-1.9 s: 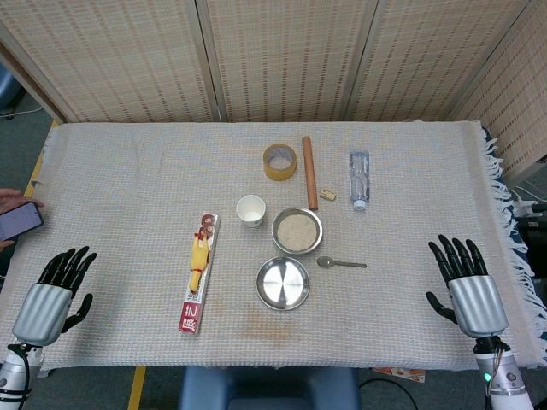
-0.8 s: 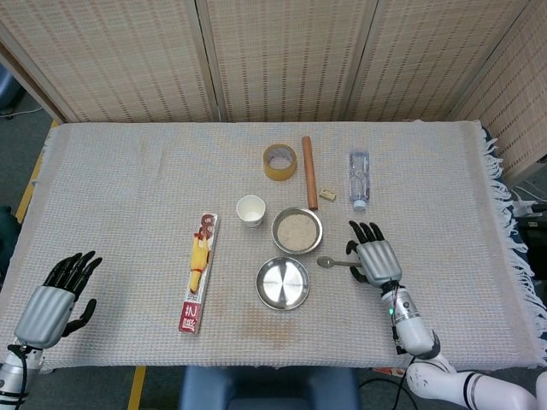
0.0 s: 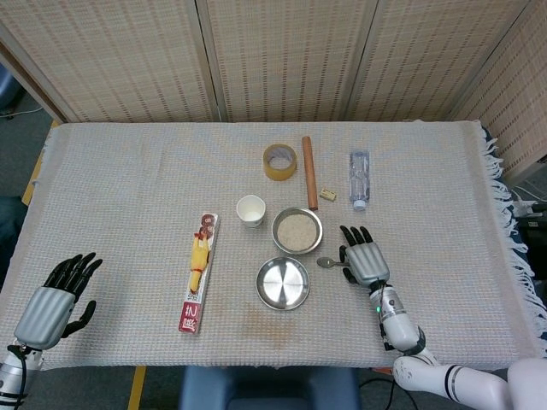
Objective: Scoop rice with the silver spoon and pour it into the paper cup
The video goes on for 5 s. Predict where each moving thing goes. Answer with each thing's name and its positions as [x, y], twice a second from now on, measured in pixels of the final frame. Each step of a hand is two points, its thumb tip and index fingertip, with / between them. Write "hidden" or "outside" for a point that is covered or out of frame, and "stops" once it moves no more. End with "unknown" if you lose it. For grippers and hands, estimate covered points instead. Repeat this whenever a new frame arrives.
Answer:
silver spoon: [341, 263] [340, 266] [341, 265] [341, 263] [342, 260] [349, 251] [346, 228] [322, 220] [315, 224] [315, 227] [317, 228]
right robot hand: [344, 269]/[342, 261] [343, 269]/[341, 262] [344, 267]/[342, 261] [344, 265]/[341, 259] [345, 263]/[343, 257] [352, 254]/[351, 248] [350, 232]/[344, 222] [319, 224]/[313, 214] [314, 227]/[307, 218] [317, 231]/[310, 221] [319, 232]/[316, 223]

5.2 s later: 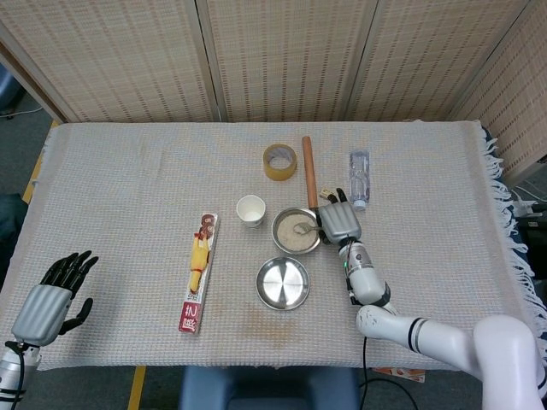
silver spoon: [318, 228] [322, 228] [311, 222] [295, 215] [276, 206] [263, 207] [263, 202] [257, 206] [269, 230] [288, 266] [290, 279]
left robot hand: [90, 299]/[97, 257] [91, 299]/[98, 257] [90, 299]/[98, 257] [89, 299]/[97, 257] [85, 299]/[91, 257] [82, 300]/[89, 258] [82, 300]/[89, 258] [81, 302]/[88, 259] [84, 304]/[91, 261] [92, 307]/[101, 265] [94, 308]/[103, 266]
right robot hand: [320, 231]/[319, 224] [325, 231]/[324, 225] [315, 226]/[315, 218] [299, 219]/[299, 212] [279, 209]/[279, 202] [268, 211]/[263, 202] [265, 206]/[256, 199] [263, 206]/[264, 198] [270, 235]/[262, 227] [295, 268]/[291, 260] [295, 281]/[287, 269]

